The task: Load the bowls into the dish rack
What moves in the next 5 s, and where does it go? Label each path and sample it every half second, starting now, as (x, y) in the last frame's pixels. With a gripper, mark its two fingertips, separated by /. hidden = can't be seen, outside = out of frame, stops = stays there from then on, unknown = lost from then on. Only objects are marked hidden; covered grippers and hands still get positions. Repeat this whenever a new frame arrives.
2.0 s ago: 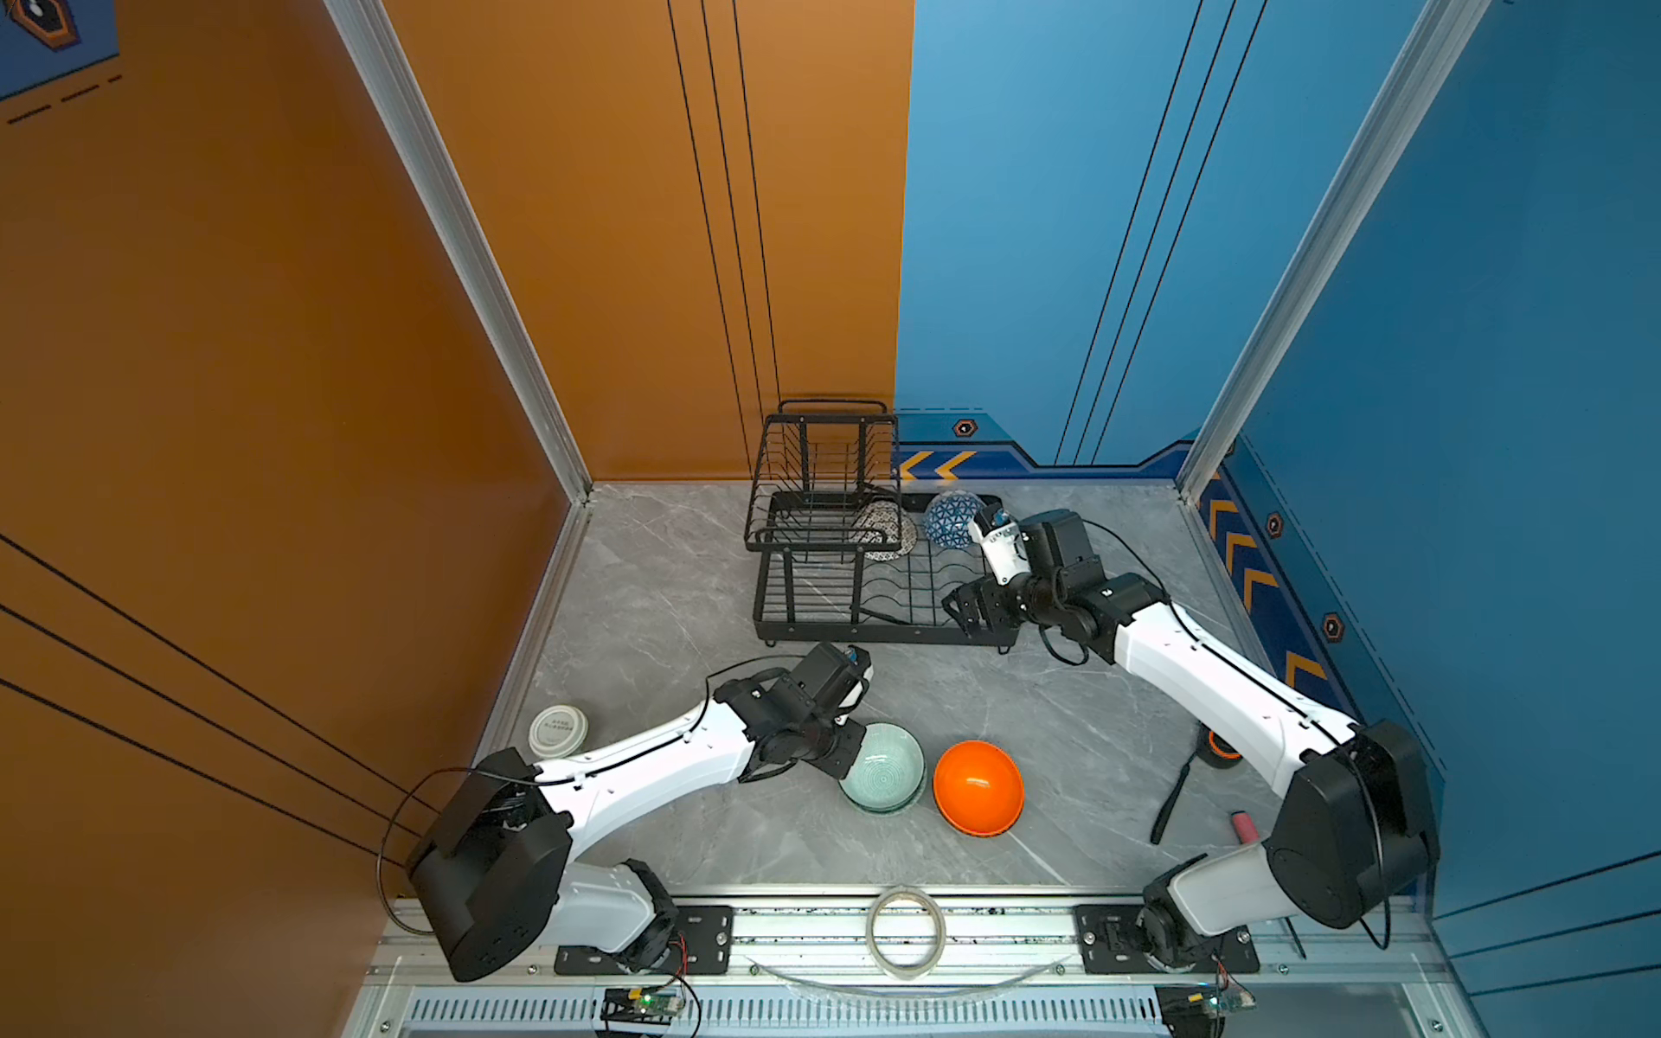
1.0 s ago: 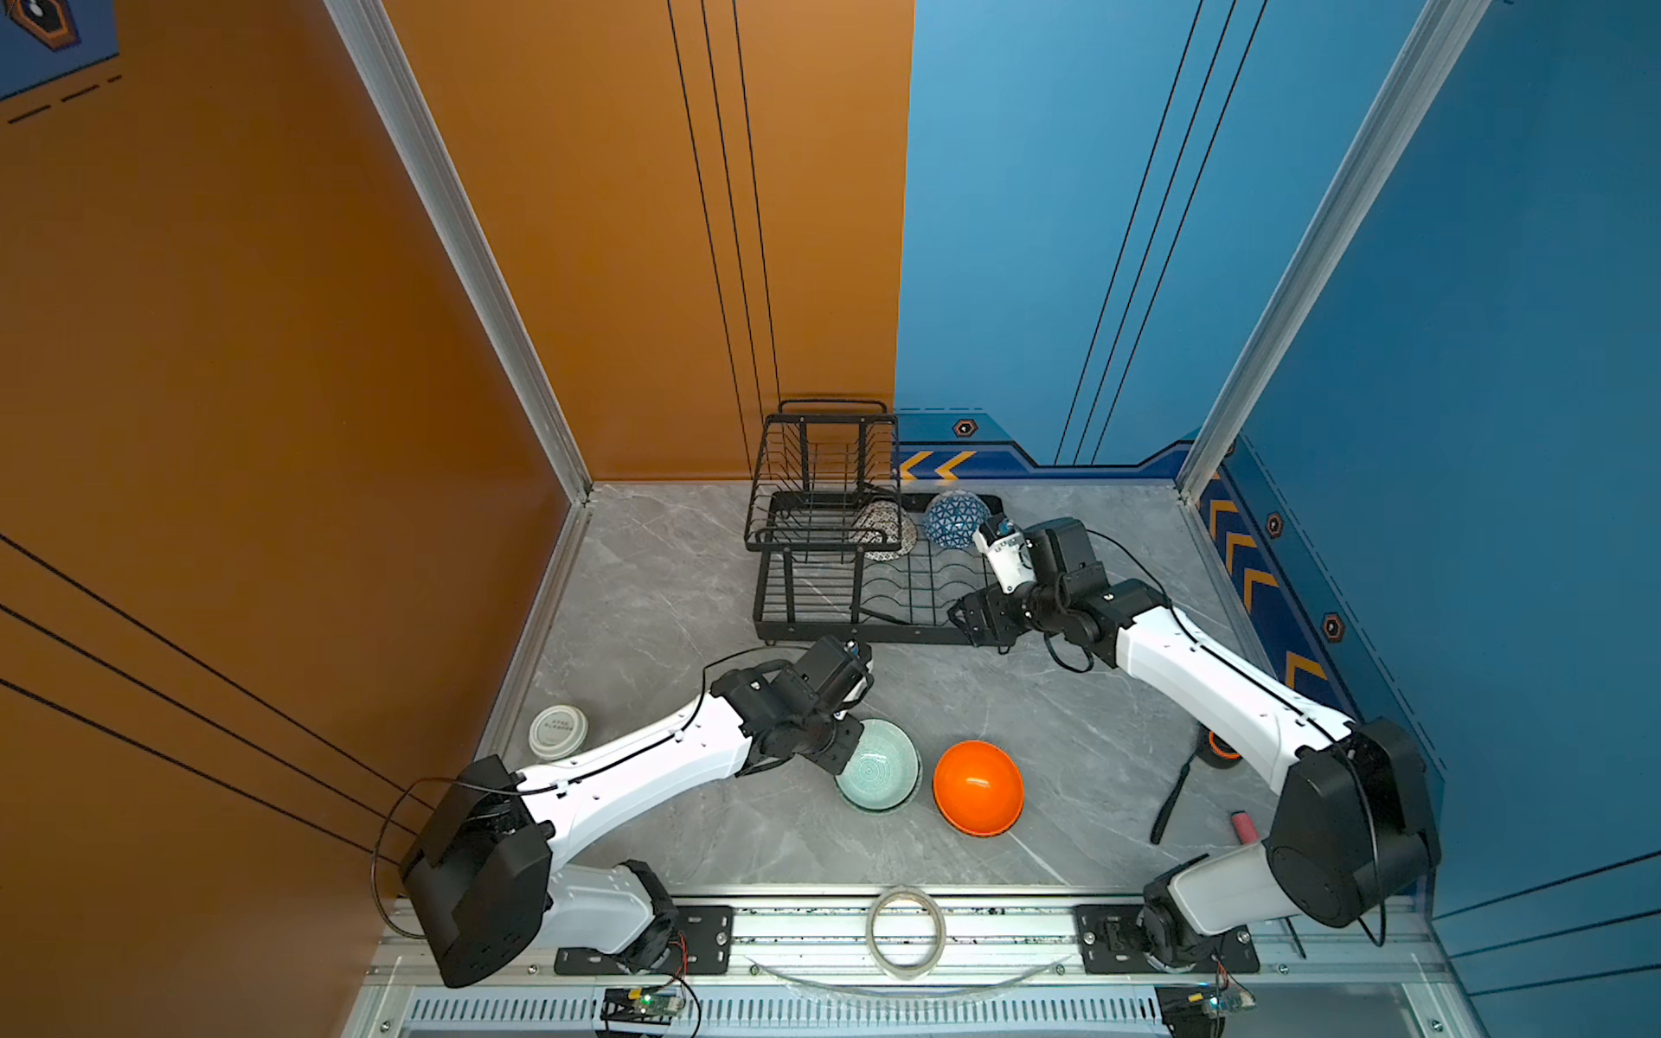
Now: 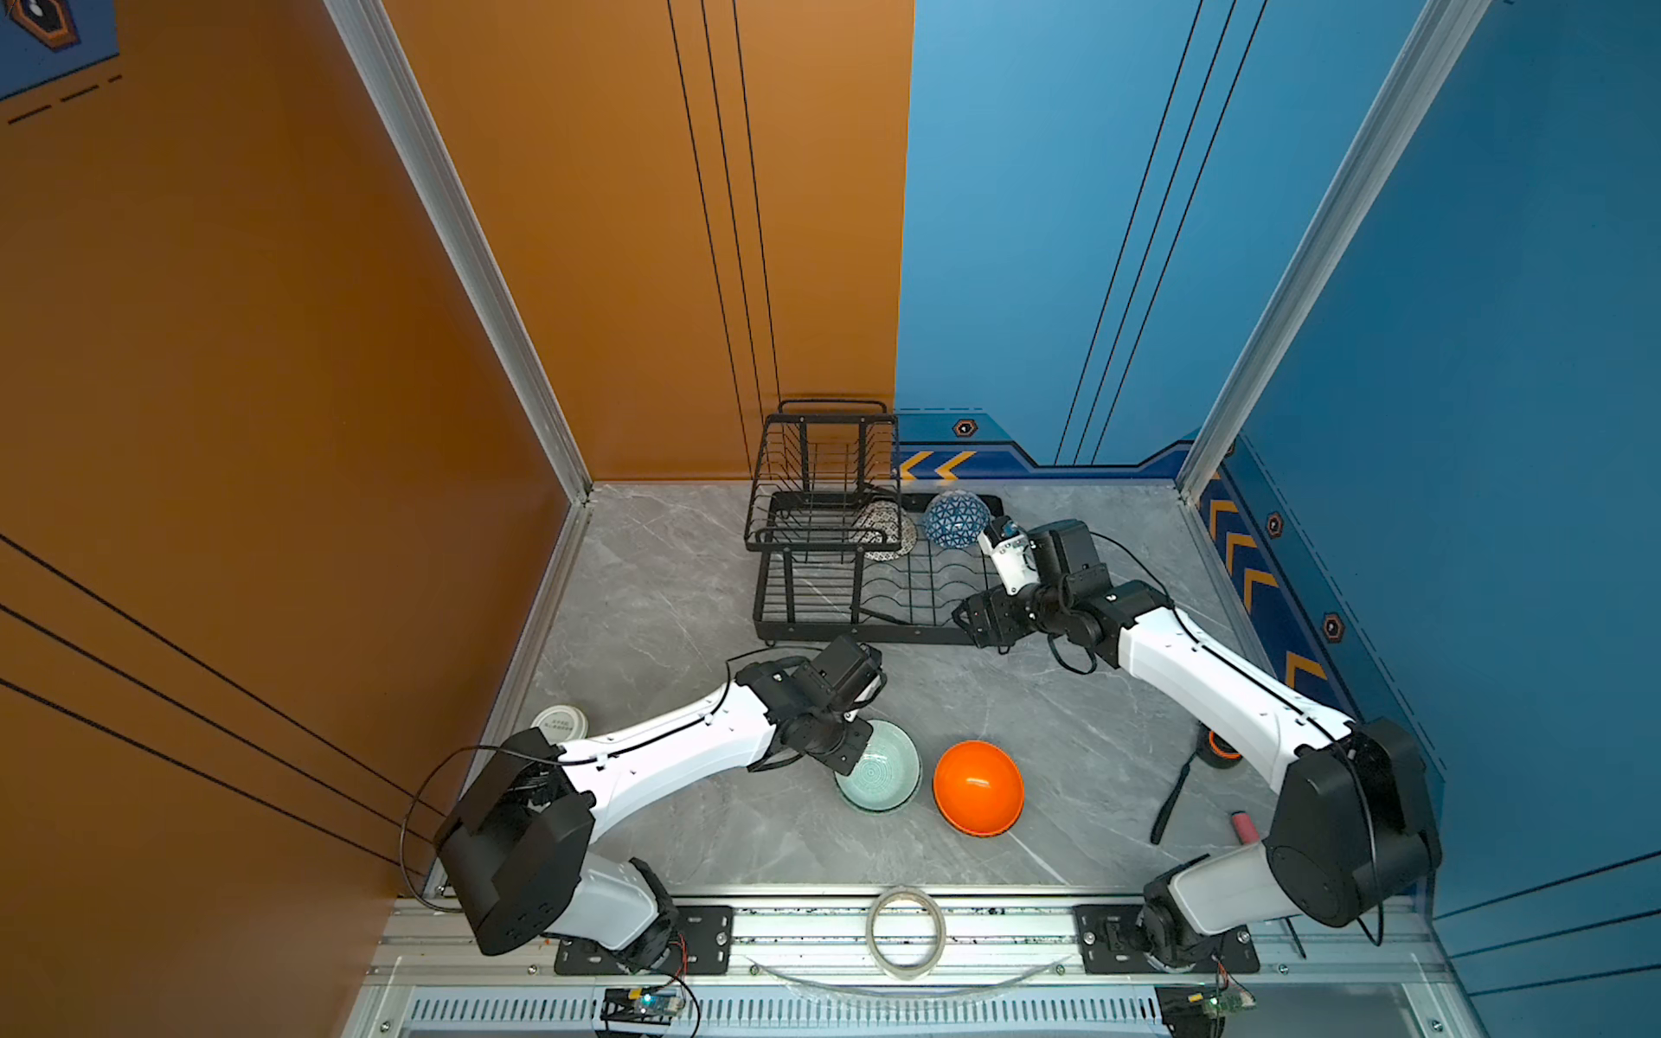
plain mint green bowl: (877, 763) (875, 742) (882, 657) (898, 605) (903, 589) (903, 589) (924, 589) (953, 571) (966, 542) stops
robot's left gripper: (845, 742)/(849, 744) (843, 719)/(846, 722) (845, 636)/(850, 638) (861, 589)/(865, 590) (867, 574)/(871, 575) (868, 570)/(872, 571) (835, 565)/(899, 591) (811, 566)/(874, 592) stops
robot's right gripper: (958, 615)/(1013, 592) (961, 612)/(1016, 590) (958, 593)/(1011, 573) (917, 591)/(962, 577) (922, 578)/(941, 575) (925, 579)/(931, 578) (943, 574)/(948, 572) (989, 539)/(993, 536) (992, 511)/(994, 507) (969, 504)/(971, 501) (962, 509)/(963, 505)

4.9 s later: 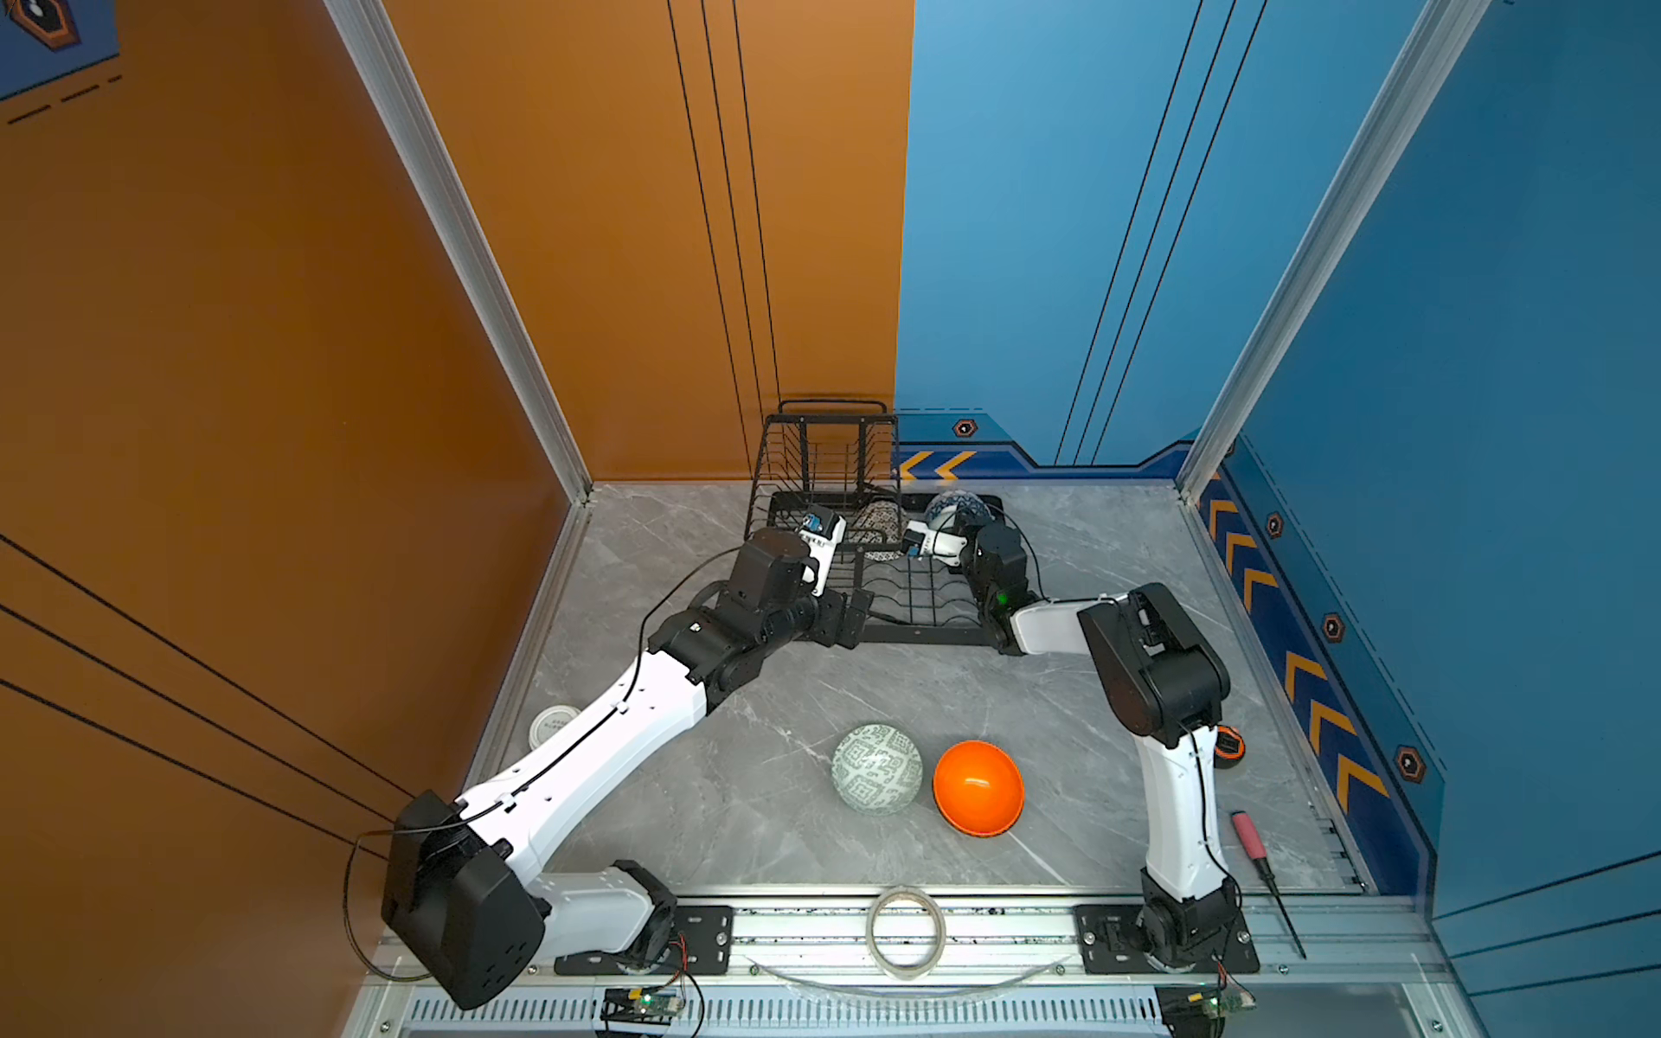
robot's left gripper: (808, 572)/(871, 598) (804, 570)/(867, 594) (803, 571)/(866, 595) (802, 570)/(865, 594) (798, 577)/(862, 602) (792, 577)/(857, 600) (780, 600)/(845, 621) (770, 656)/(835, 669) (795, 716)/(856, 728) (824, 751)/(866, 756) (840, 755)/(863, 757)
robot's right gripper: (962, 509)/(963, 506) (964, 507)/(965, 504) (965, 515)/(965, 512) (964, 523)/(965, 520) (964, 528)/(967, 521) (963, 529)/(978, 494) (963, 527)/(998, 480) (963, 548)/(1022, 507) (957, 587)/(1017, 560) stops

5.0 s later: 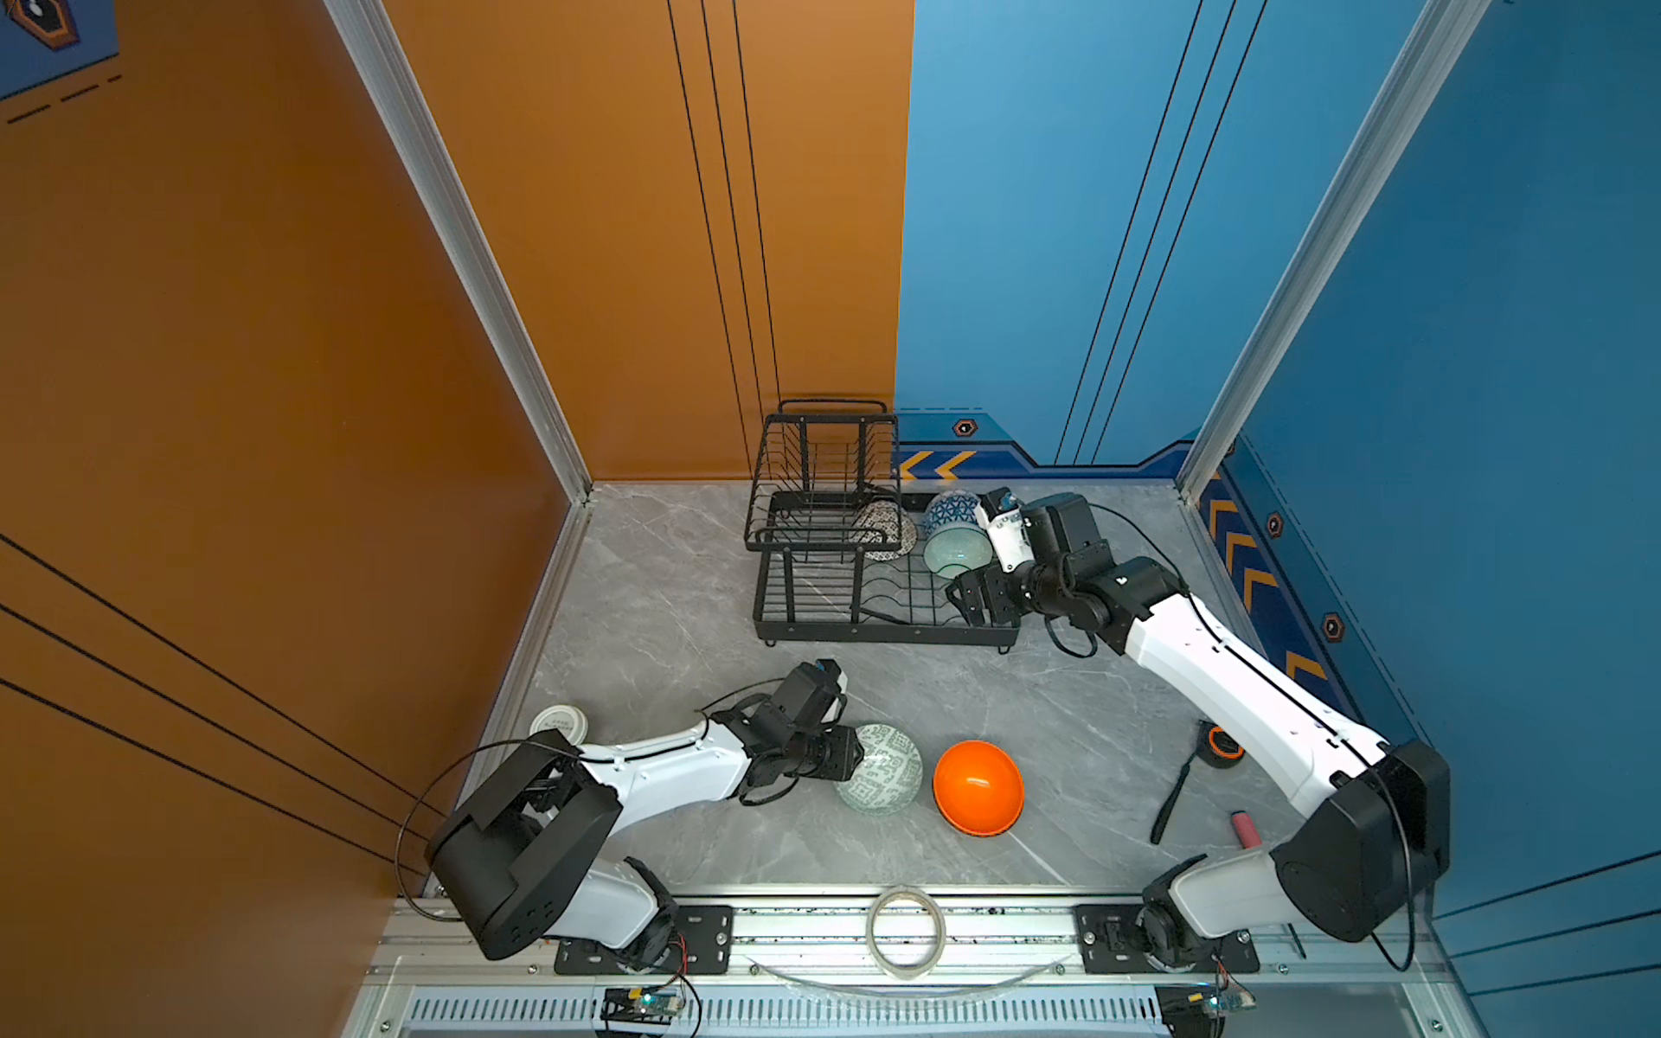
green and white patterned bowl: (877, 768) (872, 758) (862, 680) (863, 651) (864, 622) (866, 605) (881, 596) (910, 598) (939, 603) (950, 580) (943, 577)
robot's left gripper: (840, 755)/(863, 757) (845, 752)/(852, 752) (830, 662)/(837, 664) (831, 597)/(839, 599) (829, 590)/(837, 591) (831, 583)/(840, 585) (836, 582)/(845, 584) (788, 563)/(858, 580) (798, 568)/(863, 586) stops
robot's right gripper: (952, 592)/(1012, 569) (953, 593)/(1012, 571) (938, 583)/(991, 563) (893, 589)/(941, 569) (880, 592)/(923, 578) (875, 596)/(897, 591) (887, 596)/(892, 594) (934, 576)/(939, 573) (961, 582)/(965, 577) (963, 553)/(967, 548) (958, 540)/(960, 535)

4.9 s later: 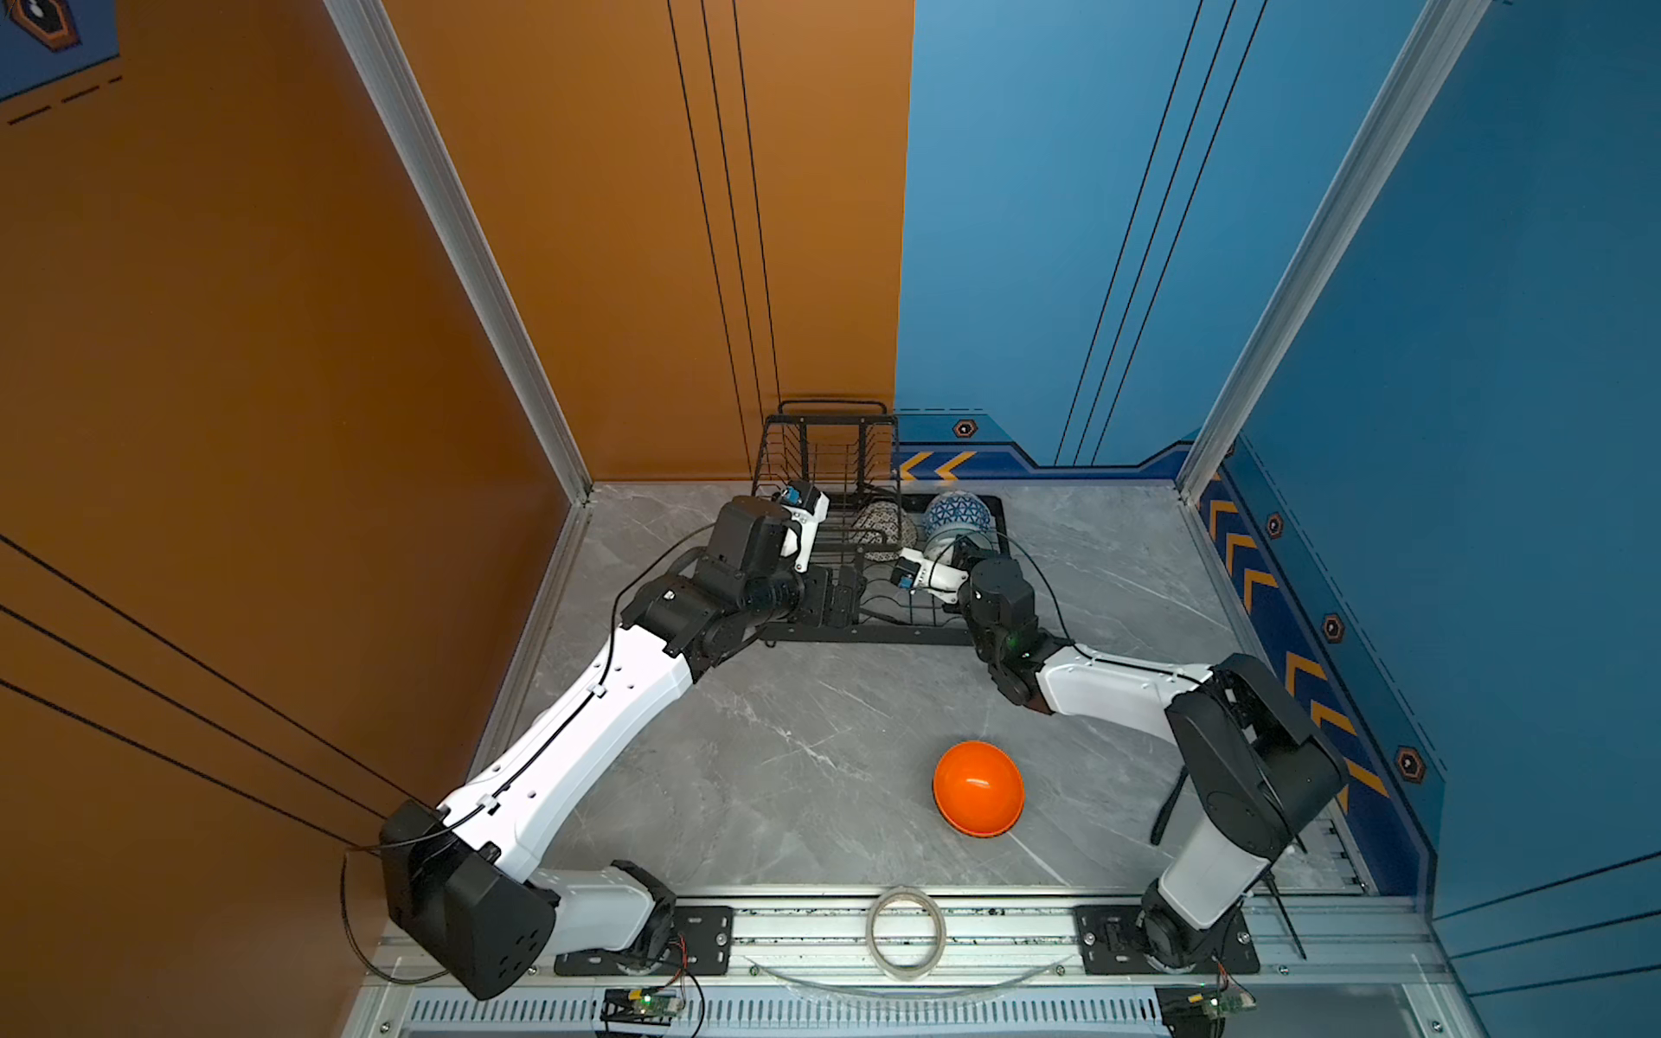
green and white patterned bowl: (947, 576) (927, 579) (911, 573) (902, 569) (894, 566) stops
robot's right gripper: (960, 541)/(962, 537) (945, 545)/(946, 540) (928, 536)/(929, 531) (916, 533)/(918, 529) (906, 531)/(908, 527) (899, 531)/(901, 527) (892, 541)/(894, 536) (892, 544)/(895, 538) (891, 553)/(899, 537) (898, 558)/(915, 520) (926, 568)/(953, 519)

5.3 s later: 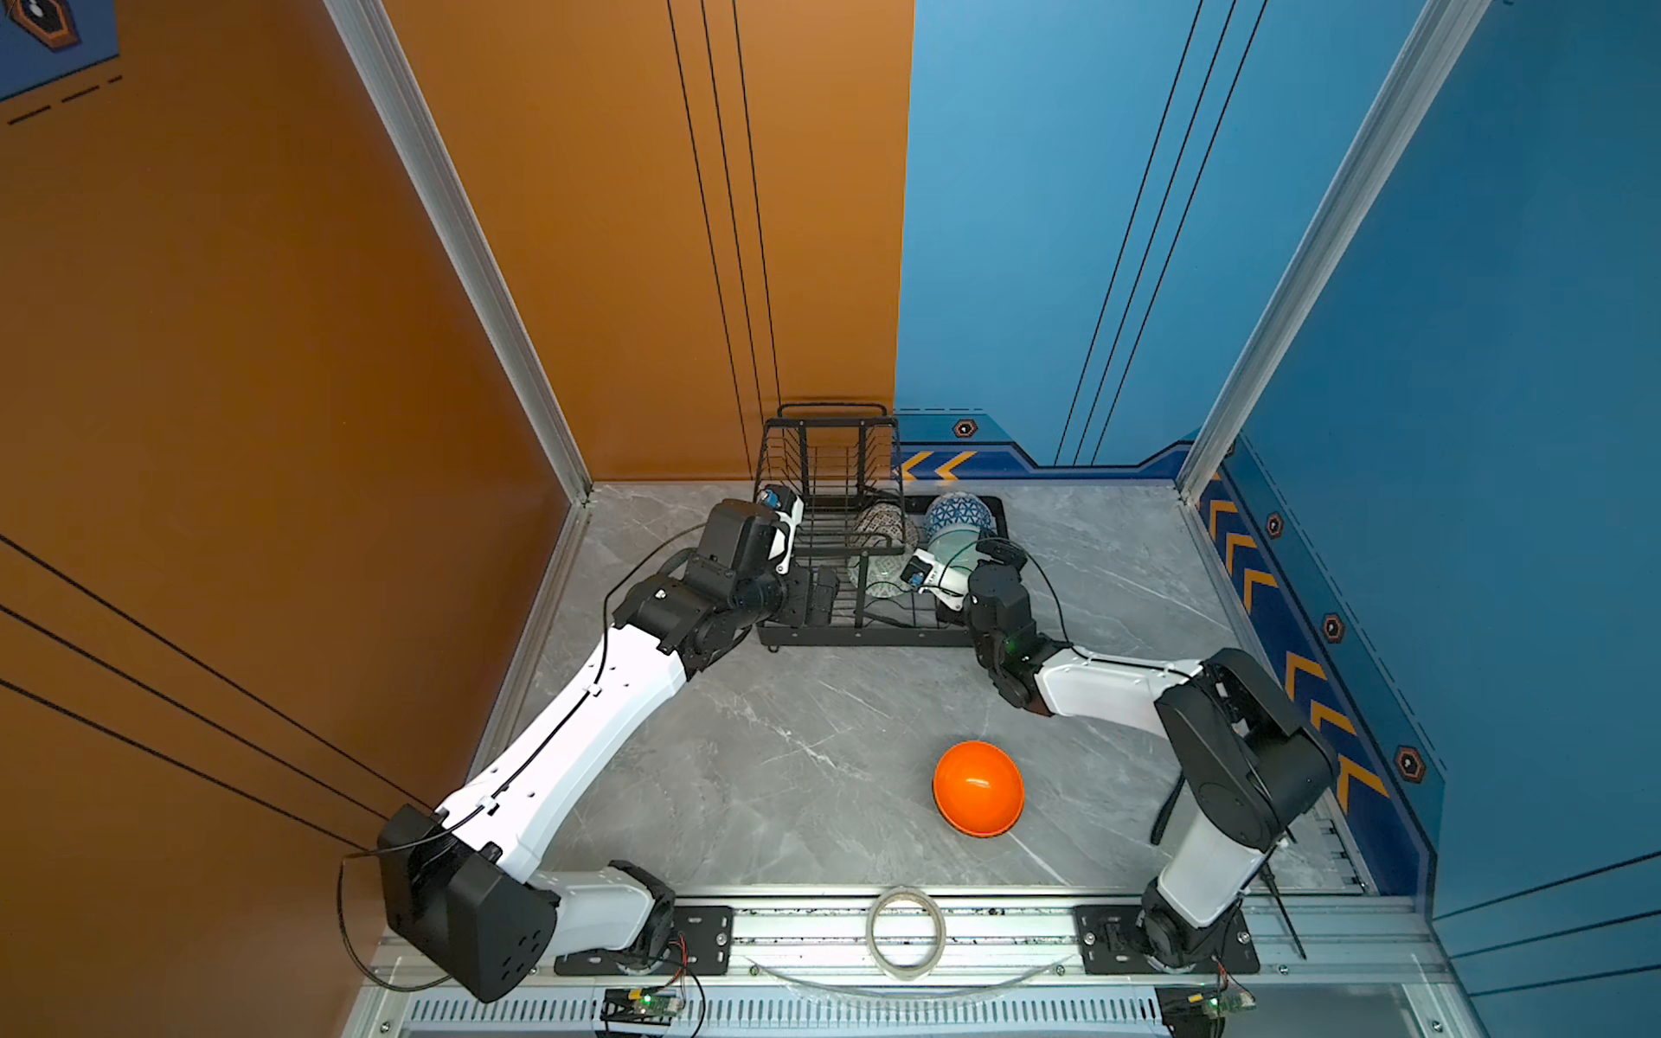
orange bowl: (978, 786) (978, 786) (978, 786) (978, 786) (979, 786) (981, 786) (981, 786) (980, 785) (977, 776) (965, 735) (947, 634)
robot's left gripper: (772, 573)/(839, 586) (806, 591)/(872, 612) (891, 680)/(946, 712) (931, 745)/(960, 766) (944, 757)/(956, 767) (952, 751)/(953, 753) (946, 751)/(956, 758) (948, 760)/(951, 762) (949, 749)/(951, 751) (936, 713)/(939, 716) (902, 600)/(905, 601)
robot's right gripper: (955, 579)/(985, 531) (971, 581)/(1027, 538) (985, 596)/(1048, 577) (991, 600)/(1054, 587) (990, 604)/(1053, 591) (992, 610)/(1055, 597) (992, 616)/(1054, 603) (990, 611)/(1052, 598) (988, 608)/(1049, 595) (1001, 597)/(1061, 588) (1017, 554)/(1072, 548)

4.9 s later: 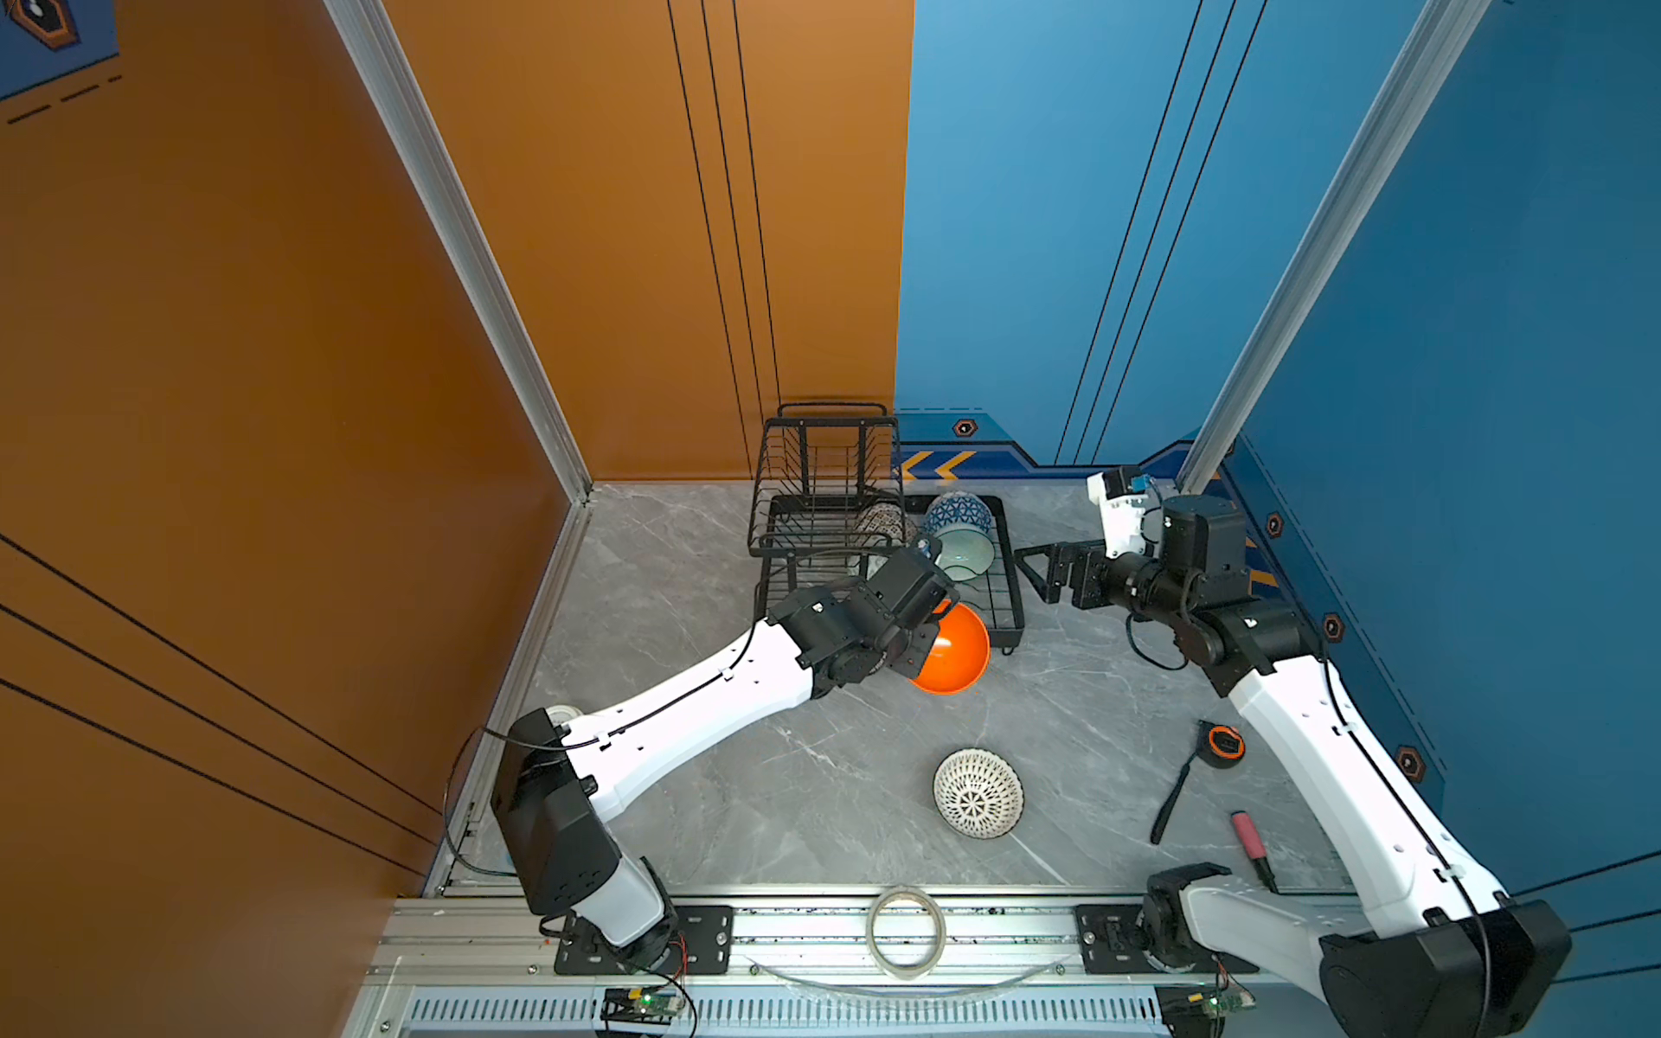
orange bowl: (945, 646) (955, 584) (946, 567) (949, 572) (954, 576) (951, 595) (948, 597) (947, 594) (945, 592) (920, 588) (903, 589)
robot's left gripper: (904, 623)/(907, 625) (912, 567)/(915, 568) (899, 555)/(903, 556) (909, 562)/(913, 563) (910, 566)/(923, 569) (846, 571)/(912, 596) (829, 570)/(893, 593) stops
robot's right gripper: (1020, 555)/(1078, 549) (976, 571)/(1018, 564) (953, 573)/(983, 570) (962, 570)/(973, 569) (969, 569)/(977, 568) (963, 576)/(970, 572) (959, 591)/(963, 584) (968, 569)/(970, 562) (967, 558)/(969, 551) (948, 553)/(950, 546) (931, 553)/(933, 546)

